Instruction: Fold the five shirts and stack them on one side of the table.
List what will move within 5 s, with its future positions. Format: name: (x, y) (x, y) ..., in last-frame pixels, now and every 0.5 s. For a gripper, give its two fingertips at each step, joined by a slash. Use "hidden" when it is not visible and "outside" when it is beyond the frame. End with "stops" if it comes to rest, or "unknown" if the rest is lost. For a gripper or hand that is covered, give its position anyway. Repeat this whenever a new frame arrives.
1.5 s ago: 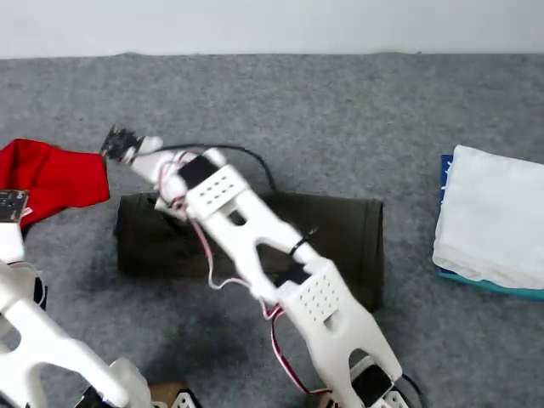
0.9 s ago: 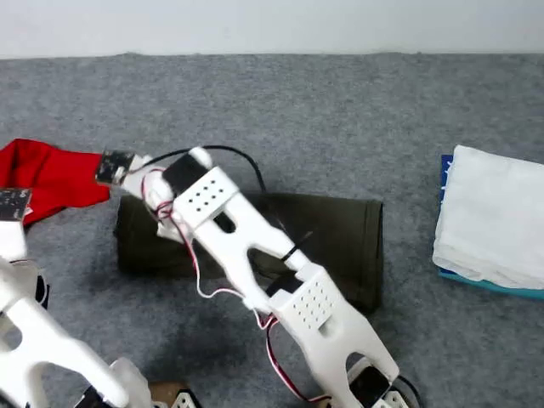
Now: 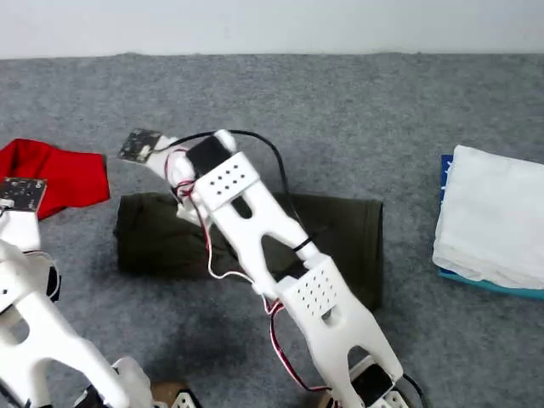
right gripper: (190, 210)/(196, 202) (196, 231)/(202, 224) (202, 252)/(209, 245) (208, 274)/(215, 267) (203, 250)/(210, 243) (218, 252)/(225, 245) (246, 236)/(254, 229) (310, 232)/(323, 226) (343, 236)/(368, 228) (346, 240)/(370, 234) (353, 252)/(365, 249)

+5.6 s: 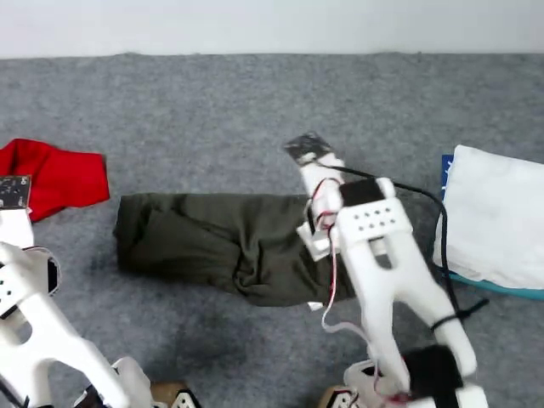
dark olive green shirt: (250, 243) (218, 236) (191, 233) (182, 234) (185, 234) (186, 234) (186, 235) (185, 235) stops
left gripper: (34, 247)/(44, 247) (34, 247)/(44, 247) (34, 247)/(44, 247) (33, 246)/(43, 246) (32, 246)/(42, 246) (8, 259)/(18, 257) outside outside outside outside outside
right gripper: (325, 231)/(334, 227) (235, 219)/(244, 212) (167, 213)/(175, 205) (126, 216)/(137, 196) (169, 199)/(184, 177) (158, 235)/(169, 217) (156, 220)/(167, 201) (125, 252)/(130, 237) (124, 229)/(130, 211) (131, 212)/(139, 192) (134, 205)/(142, 186)

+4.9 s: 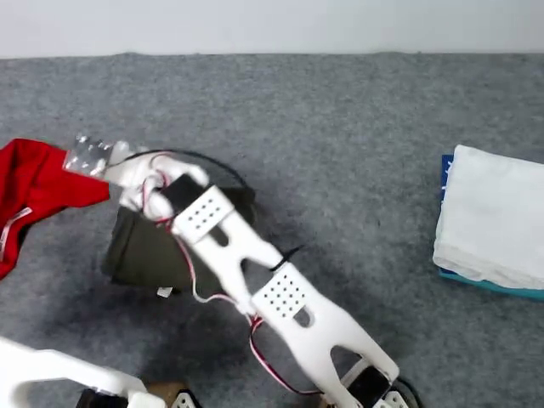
dark olive green shirt: (182, 236) (180, 237) (180, 237) (180, 237) (180, 238) (184, 240) (186, 239) (202, 235) (311, 207) (315, 204) (318, 200)
right gripper: (134, 201)/(142, 183) (133, 219)/(140, 201) (132, 213)/(139, 196) (153, 229)/(167, 213) (182, 254)/(203, 237) (192, 268)/(209, 254) (201, 263)/(211, 255) (229, 242)/(238, 236) (357, 198)/(367, 196) (319, 198)/(332, 193) (281, 198)/(297, 190)

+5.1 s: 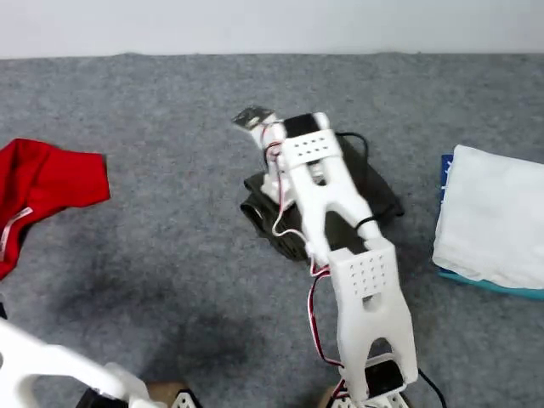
dark olive green shirt: (319, 200) (318, 202) (317, 202) (317, 202) (317, 202) (325, 202) (363, 197) (401, 192) (469, 189) (497, 195) (504, 200)
right gripper: (274, 198)/(290, 190) (262, 207)/(280, 198) (283, 201)/(302, 193) (304, 195)/(331, 193) (313, 184)/(340, 193) (327, 192)/(339, 196) (363, 182)/(375, 184) (400, 173)/(410, 172) (475, 179)/(485, 177) (532, 183)/(541, 181) (533, 177)/(542, 178)

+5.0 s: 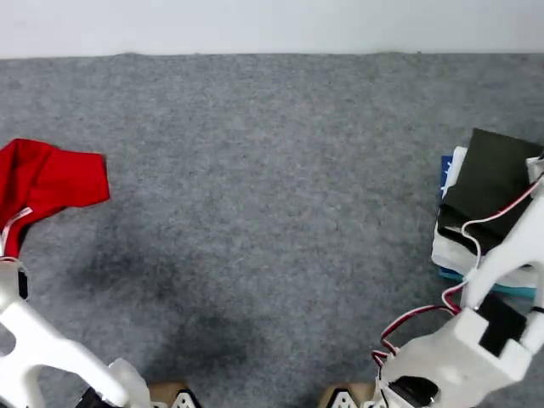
left gripper: (3, 263)/(12, 262) (4, 261)/(14, 259) (5, 260)/(15, 258) (5, 260)/(15, 258) (7, 255)/(18, 253) (10, 246)/(21, 243) (8, 231)/(20, 229) (31, 209)/(55, 207) (38, 174)/(69, 174) (66, 169)/(89, 171) (100, 171)/(108, 173)
right gripper: (533, 177)/(542, 178) (472, 194)/(489, 199) (477, 216)/(493, 221) (526, 239)/(535, 243) outside (466, 249)/(484, 247) (436, 266)/(455, 267) stops

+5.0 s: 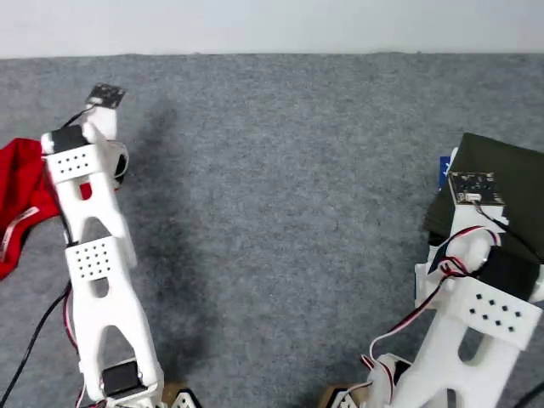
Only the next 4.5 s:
red shirt: (42, 189) (51, 196) (71, 212) stops
left gripper: (100, 171)/(108, 173) (142, 161)/(150, 163) (246, 182)/(258, 190) (237, 172)/(257, 183) (95, 178)/(116, 184) (8, 199)/(31, 196) outside outside outside outside
right gripper: (437, 267)/(456, 268) (437, 267)/(456, 268) (437, 267)/(456, 268) (437, 267)/(456, 268) (358, 269)/(374, 262) (260, 265)/(277, 249) (201, 244)/(219, 221) (180, 237)/(194, 214) (173, 229)/(179, 217) (182, 216)/(187, 208)

